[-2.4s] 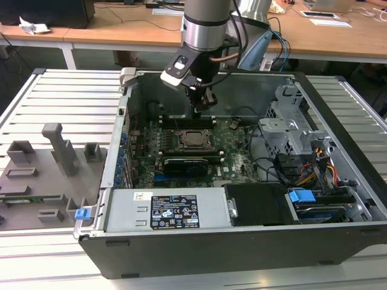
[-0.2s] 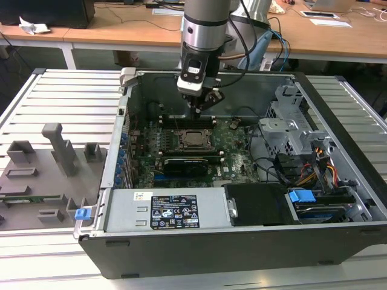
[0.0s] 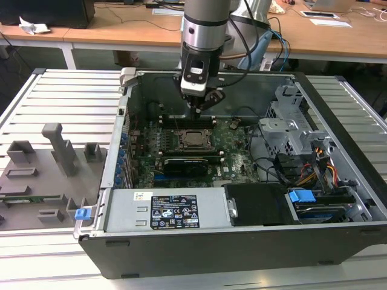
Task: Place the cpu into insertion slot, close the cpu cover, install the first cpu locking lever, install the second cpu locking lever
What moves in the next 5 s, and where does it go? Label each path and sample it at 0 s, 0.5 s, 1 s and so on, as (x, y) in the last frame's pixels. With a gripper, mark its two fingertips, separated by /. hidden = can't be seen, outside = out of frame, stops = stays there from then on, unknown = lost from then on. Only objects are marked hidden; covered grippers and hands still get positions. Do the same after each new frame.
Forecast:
gripper: (195, 119)/(195, 119) (195, 119)/(195, 119) (195, 119)/(195, 119) (195, 119)/(194, 119) (195, 119)/(194, 119) (195, 119)/(194, 119) (195, 119)/(194, 119) (195, 120)/(194, 120) (192, 120)/(192, 120) (185, 119)/(185, 119) (183, 119)/(183, 119)

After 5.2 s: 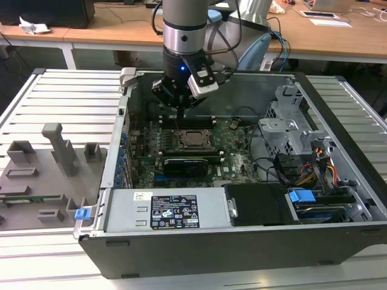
metal cpu locking lever: (176, 120) (176, 120) (176, 120) (176, 120) (176, 120) (176, 120) (179, 120) (185, 122) (191, 124) stops
gripper: (181, 120)/(181, 120) (172, 120)/(172, 120) (171, 119)/(171, 119) (169, 119)/(169, 119) (169, 117)/(168, 117) (170, 116)/(169, 116) (175, 116)/(175, 116) (184, 117)/(184, 117) (189, 118)/(189, 118) stops

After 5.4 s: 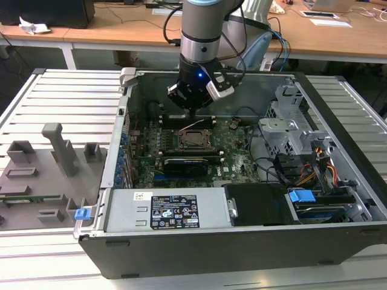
gripper: (192, 119)/(192, 119) (194, 120)/(194, 120) (196, 122)/(196, 122) (198, 123)/(197, 123) (198, 125)/(198, 125) (199, 127)/(199, 127) (199, 128)/(199, 128) (199, 129)/(199, 129) (199, 130)/(199, 130) (199, 129)/(199, 129) (199, 127)/(199, 127)

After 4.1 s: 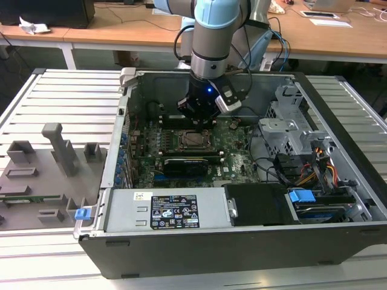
gripper: (199, 130)/(199, 130) (199, 128)/(199, 128) (199, 127)/(199, 127) (200, 127)/(199, 127) (200, 128)/(199, 128) (200, 128)/(199, 128) (200, 129)/(200, 129) (200, 130)/(200, 130) (201, 121)/(201, 121) (201, 122)/(201, 122) (202, 127)/(202, 127)

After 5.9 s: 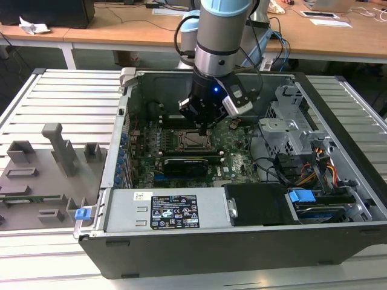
gripper: (202, 134)/(202, 134) (203, 138)/(203, 138) (202, 140)/(201, 140) (197, 141)/(197, 141) (193, 142)/(193, 142) (192, 143)/(191, 144) (191, 145)/(190, 145) (189, 146)/(188, 146) (187, 145)/(187, 145) (185, 146)/(185, 146) (183, 147)/(183, 147)

